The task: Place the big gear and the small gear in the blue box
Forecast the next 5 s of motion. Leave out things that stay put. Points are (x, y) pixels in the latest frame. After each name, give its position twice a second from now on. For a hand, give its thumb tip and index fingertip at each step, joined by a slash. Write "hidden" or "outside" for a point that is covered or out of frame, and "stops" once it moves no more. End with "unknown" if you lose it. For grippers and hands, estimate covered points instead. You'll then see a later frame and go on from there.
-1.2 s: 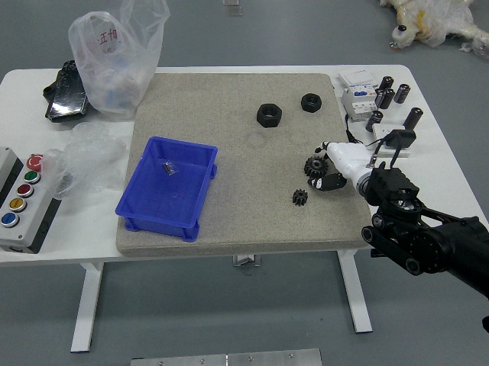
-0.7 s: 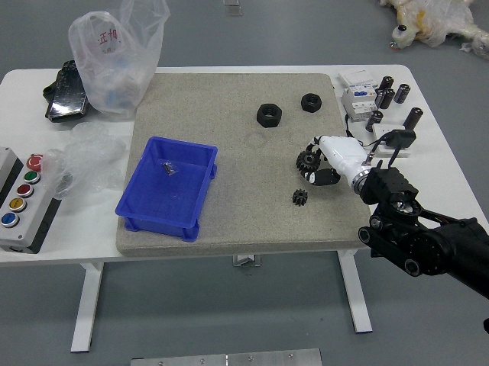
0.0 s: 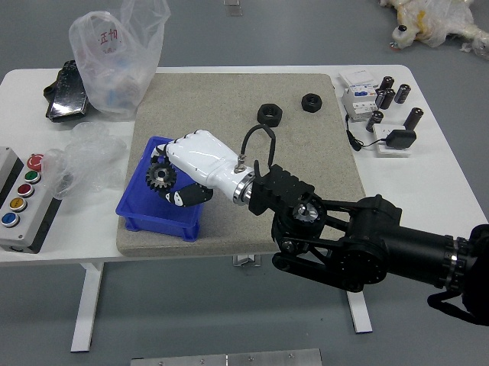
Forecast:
big black gear: (160, 176) (164, 195) (152, 214) (156, 217) stops
small black gear: hidden (300, 197) (300, 197) (300, 197) (300, 197) (299, 192) (297, 184) (179, 177) (165, 185) (175, 228) (175, 228)
white and black robot hand: (160, 193)/(154, 160) (167, 210)/(156, 178) (187, 180)/(188, 129) (255, 174)/(264, 136) (288, 193)/(296, 167) (289, 197)/(295, 175) (292, 191)/(295, 175) (180, 189)/(173, 167) (165, 198)/(160, 176) (146, 201)/(145, 137) (218, 130)/(228, 89)

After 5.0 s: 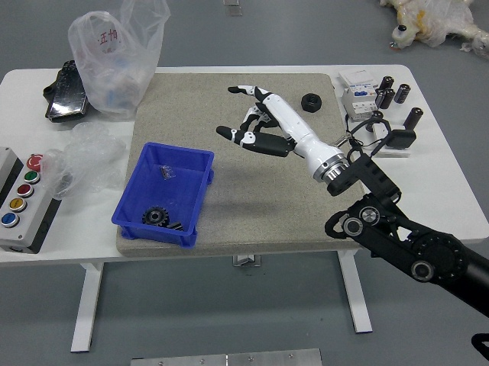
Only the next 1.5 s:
white and black robot hand: (218, 130)/(228, 89) (325, 134)/(306, 106) (388, 118)/(369, 87) (438, 99)/(417, 63)

